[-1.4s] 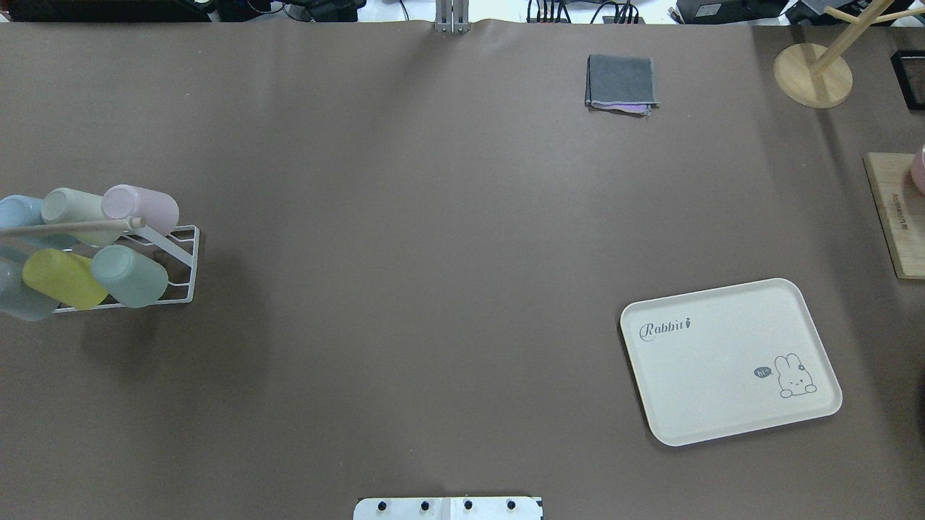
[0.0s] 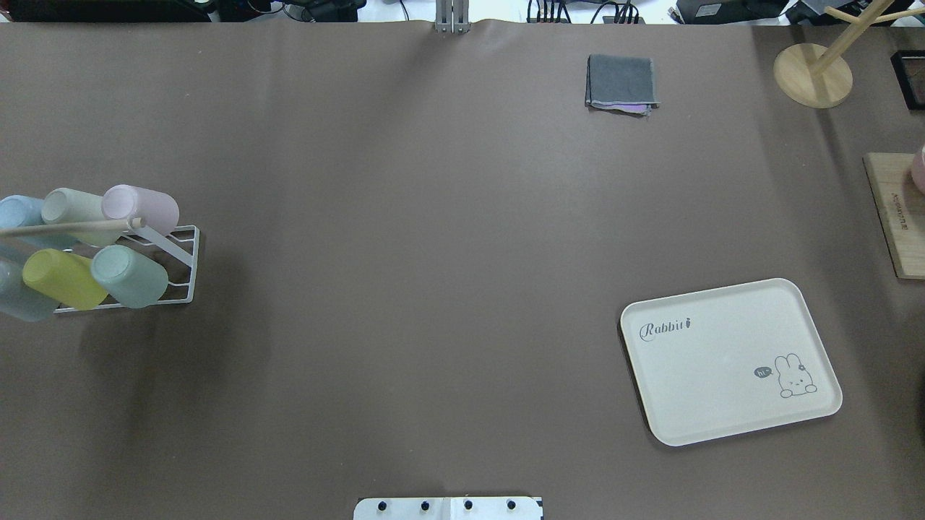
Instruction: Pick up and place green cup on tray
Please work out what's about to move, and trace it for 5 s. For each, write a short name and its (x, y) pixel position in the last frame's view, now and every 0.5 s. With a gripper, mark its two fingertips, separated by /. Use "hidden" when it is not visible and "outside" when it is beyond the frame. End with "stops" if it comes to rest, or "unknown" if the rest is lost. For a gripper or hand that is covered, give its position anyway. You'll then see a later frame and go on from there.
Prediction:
robot's left gripper: outside outside outside outside outside/(28, 232) outside/(62, 250) (34, 266)/(99, 260) (106, 282)/(167, 286) (166, 298)/(222, 316) (178, 278)/(224, 315) (181, 249)/(210, 305)
robot's right gripper: outside outside (924, 272)/outside (872, 282)/outside (837, 304)/(896, 303) (815, 323)/(868, 317) (813, 327)/(855, 322) (803, 330)/(838, 325) (800, 332)/(828, 328) (804, 335)/(825, 332) (808, 338)/(825, 335)

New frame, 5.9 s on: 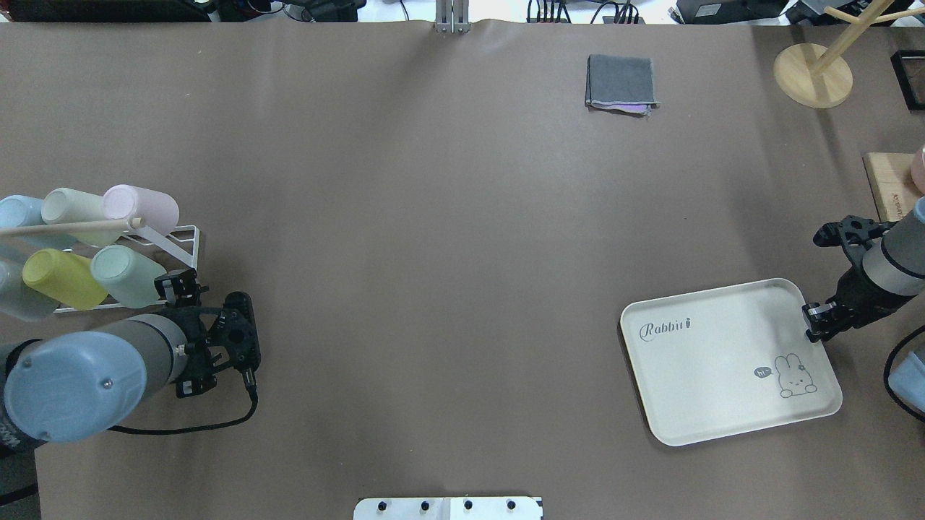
white rabbit tray: (730, 361) (730, 356) (730, 355) (730, 348) (730, 341) (730, 334) (727, 319) (709, 300) (639, 285) (572, 277) (512, 284)
robot's left gripper: (203, 294)/(214, 354) (179, 323)/(177, 385) (158, 323)/(135, 383) (172, 330)/(131, 384) (163, 315)/(112, 361) (161, 301)/(106, 342) (168, 282)/(111, 319) (150, 286)/(93, 320) (147, 288)/(90, 322) (163, 285)/(104, 318) (162, 276)/(100, 307)
robot's right gripper: (811, 337)/(821, 336) (814, 337)/(817, 336) (814, 337)/(817, 337) (812, 337)/(815, 336) (818, 333)/(821, 332) (825, 323)/(828, 323) (830, 313)/(832, 314) (804, 290)/(806, 290) (736, 268)/(738, 268) (661, 257)/(663, 257) (598, 258)/(601, 259)

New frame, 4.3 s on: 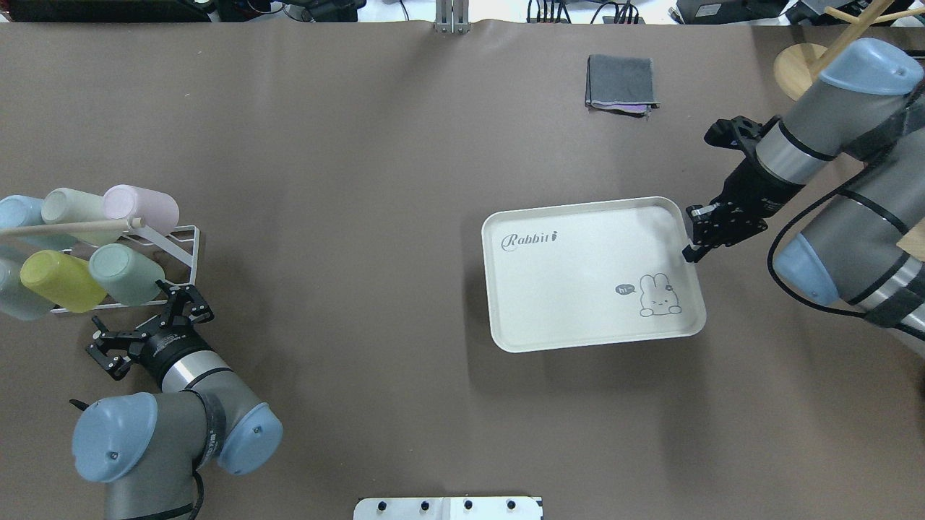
white rabbit tray: (594, 274) (534, 281) (473, 288) (443, 297) (427, 301) (419, 294) stops
robot's left gripper: (157, 288)/(99, 321) (164, 280)/(103, 311) (159, 273)/(97, 304) (159, 274)/(100, 307) (156, 271)/(97, 304) (156, 268)/(96, 300) (165, 262)/(106, 293) (158, 261)/(102, 296) (147, 264)/(91, 298) (149, 269)/(94, 303) (158, 268)/(102, 300)
robot's right gripper: (688, 259)/(690, 259) (620, 259)/(623, 259) (562, 264)/(565, 264) (532, 281)/(534, 280) (521, 286)/(524, 286) (513, 283)/(515, 283) (512, 281)/(515, 281) (502, 269)/(536, 273) (529, 236)/(578, 242) (590, 219)/(637, 220) (685, 231)/(730, 226)

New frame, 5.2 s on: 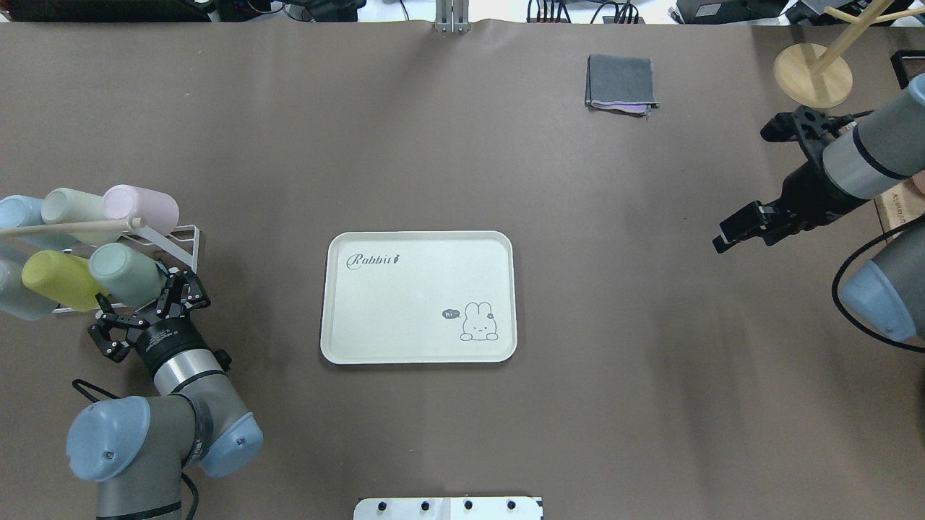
green cup: (127, 274) (128, 273) (129, 272) (129, 269) (129, 266) (130, 264) (131, 262) (131, 259) (126, 253) (116, 244) (108, 240)
robot's left gripper: (159, 266)/(103, 298) (162, 260)/(104, 289) (162, 257)/(104, 286) (160, 253)/(102, 282) (164, 249)/(107, 277) (164, 250)/(114, 275) (162, 248)/(117, 272) (162, 245)/(116, 269) (158, 239)/(112, 263) (149, 229)/(101, 254) (141, 224)/(92, 250)
robot's right gripper: (714, 246)/(759, 239) (773, 259)/(818, 248) (852, 238)/(902, 226) outside outside outside outside outside outside stops

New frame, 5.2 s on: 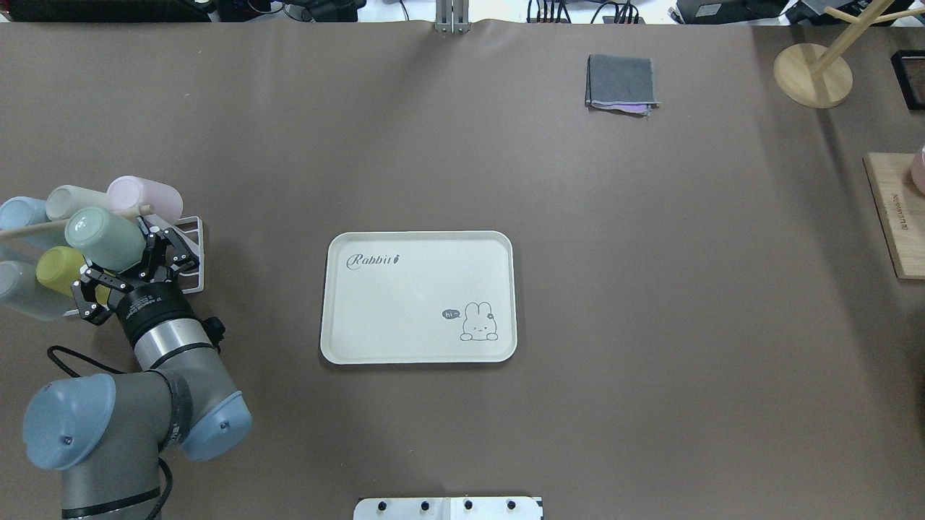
green cup: (106, 238) (94, 230) (125, 217) (205, 227) (286, 237) (320, 253) (340, 239) (360, 236) (373, 237) (384, 240) (393, 237)
robot's left gripper: (139, 223)/(89, 250) (130, 214)/(78, 242) (166, 199)/(124, 232) (255, 208)/(241, 245) (298, 211)/(312, 251) (310, 233)/(338, 266) (332, 220)/(367, 249) (352, 218)/(389, 242) (365, 226)/(401, 243) (375, 228)/(411, 246) (384, 224)/(420, 244)

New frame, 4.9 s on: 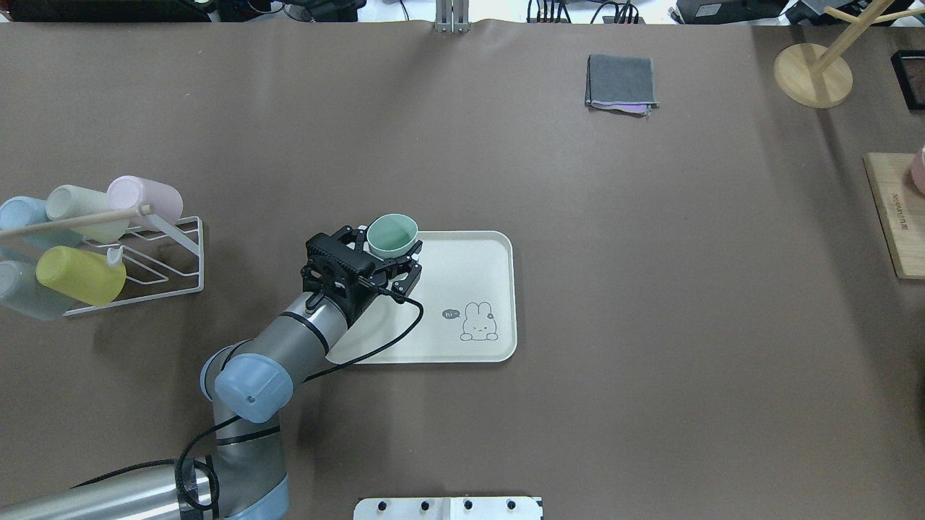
green cup: (392, 237) (397, 239) (397, 246) (396, 253) (396, 256) (396, 257) stops
robot's left gripper: (382, 225)/(418, 244) (388, 226)/(424, 248) (390, 234)/(425, 256) (387, 239)/(422, 262) (385, 240)/(421, 264) (385, 242)/(423, 267) (385, 243)/(425, 269) (384, 243)/(427, 272) (386, 232)/(431, 262) (384, 212)/(429, 244) (366, 153)/(412, 186)

